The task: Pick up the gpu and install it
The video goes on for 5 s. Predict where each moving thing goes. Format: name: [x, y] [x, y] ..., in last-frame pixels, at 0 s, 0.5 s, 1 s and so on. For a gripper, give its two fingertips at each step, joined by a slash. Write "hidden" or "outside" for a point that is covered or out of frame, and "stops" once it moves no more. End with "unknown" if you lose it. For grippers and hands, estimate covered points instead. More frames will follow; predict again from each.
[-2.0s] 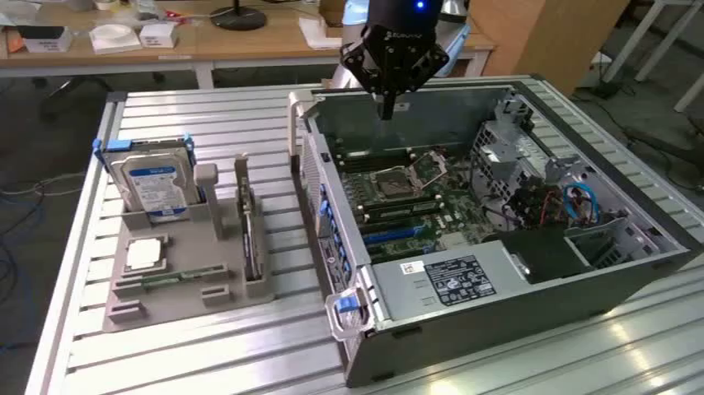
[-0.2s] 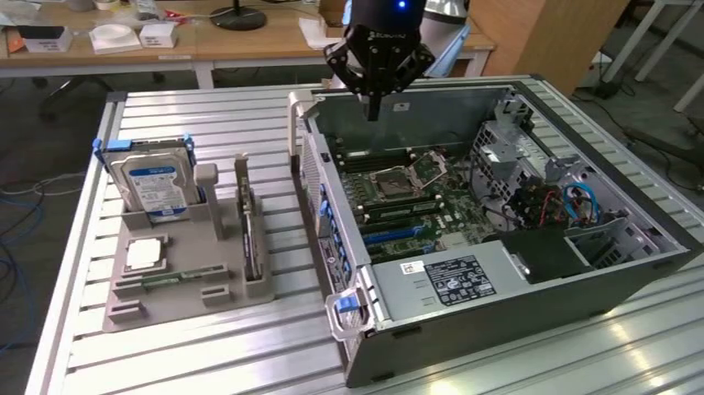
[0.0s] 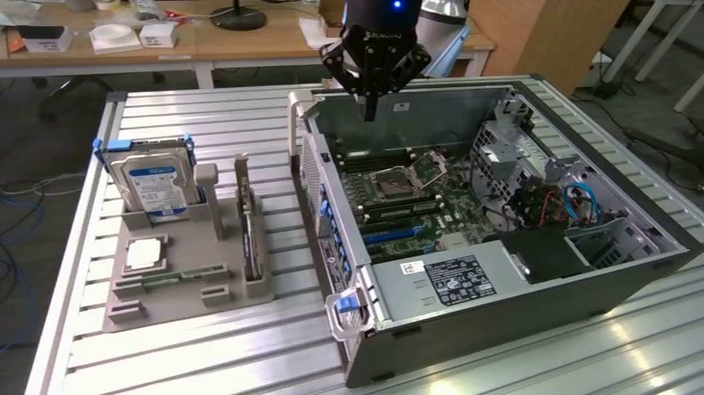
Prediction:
black two-finger gripper: [365, 121]/[372, 121] [358, 121]/[365, 121] [350, 122]/[357, 122] [342, 123]/[349, 123] [333, 123]/[339, 123] [323, 124]/[330, 124] [309, 125]/[316, 125] [295, 126]/[302, 126] [280, 127]/[287, 127] [265, 128]/[273, 128] [250, 129]/[257, 129]

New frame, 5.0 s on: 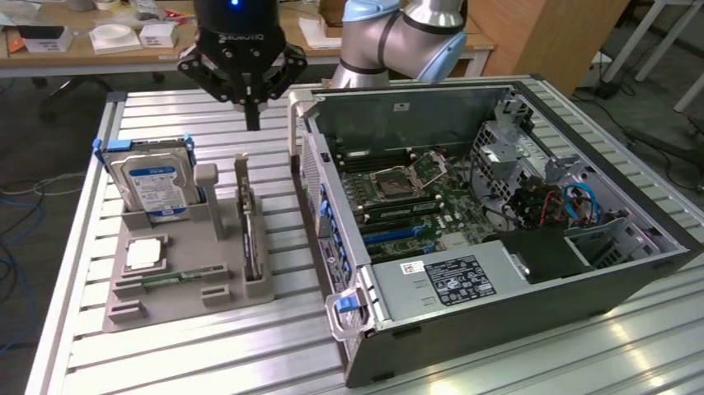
black two-finger gripper: [250, 129]/[257, 129] [234, 131]/[242, 131] [224, 132]/[231, 132] [217, 133]/[224, 133] [217, 133]/[224, 133] [216, 133]/[225, 133] [211, 134]/[230, 132] [207, 135]/[234, 132] [203, 136]/[239, 132] [199, 139]/[242, 133] [201, 148]/[244, 142]

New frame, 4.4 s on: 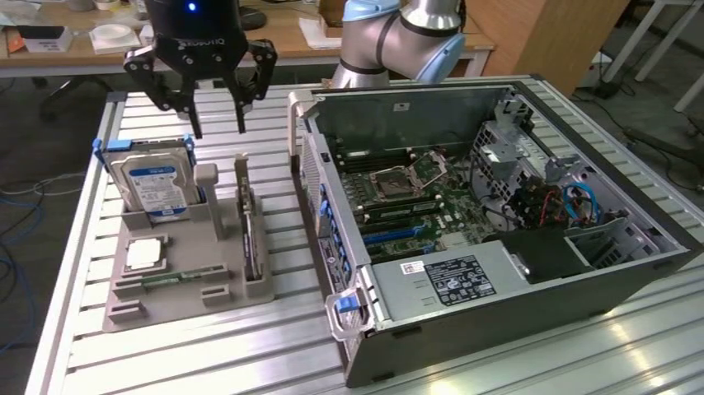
black two-finger gripper: [199, 137]/[242, 132] [201, 146]/[243, 141] [202, 155]/[245, 149] [204, 165]/[246, 158] [205, 174]/[247, 167] [207, 180]/[249, 174] [209, 186]/[251, 180] [214, 191]/[255, 185] [217, 197]/[258, 190] [218, 203]/[259, 195] [220, 209]/[259, 202]

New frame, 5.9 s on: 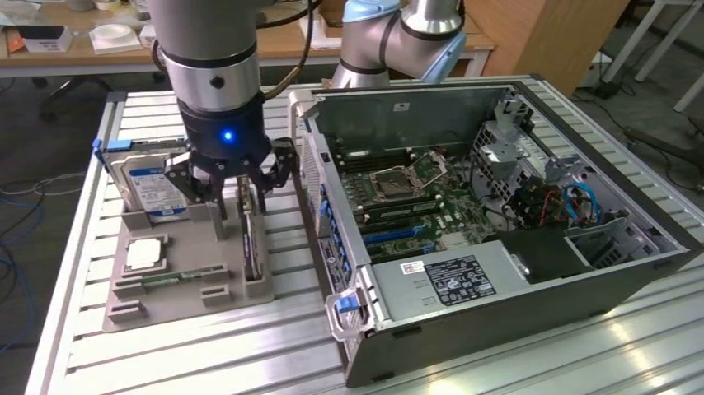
black two-finger gripper: [224, 218]/[263, 212] [225, 222]/[263, 215] [226, 226]/[264, 218] [226, 229]/[264, 222] [227, 234]/[264, 226] [228, 238]/[265, 231] [230, 242]/[266, 235] stops

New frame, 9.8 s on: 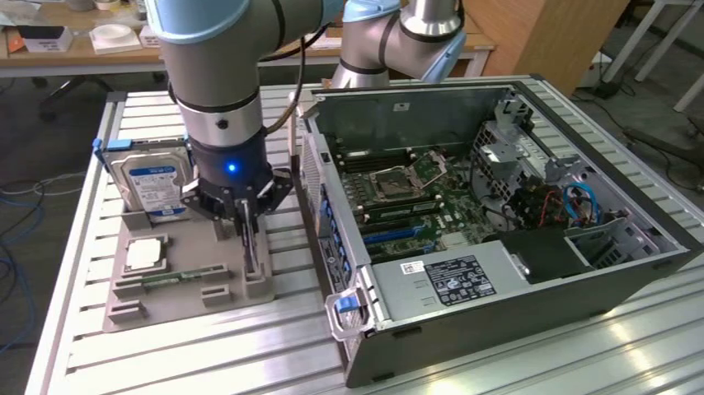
graphics card: [246, 213] [245, 209] [245, 203] [243, 196] [242, 189] [240, 179] [238, 170] [236, 160] [235, 150] [233, 140] [231, 131]
black two-finger gripper: [240, 235]/[255, 233] [239, 231]/[254, 229] [238, 225]/[253, 222] [237, 217]/[252, 215] [235, 210]/[252, 207] [233, 199]/[250, 197] [231, 188]/[249, 186] [229, 177]/[247, 175] [227, 167]/[246, 165] [225, 157]/[244, 155] [224, 148]/[243, 146]

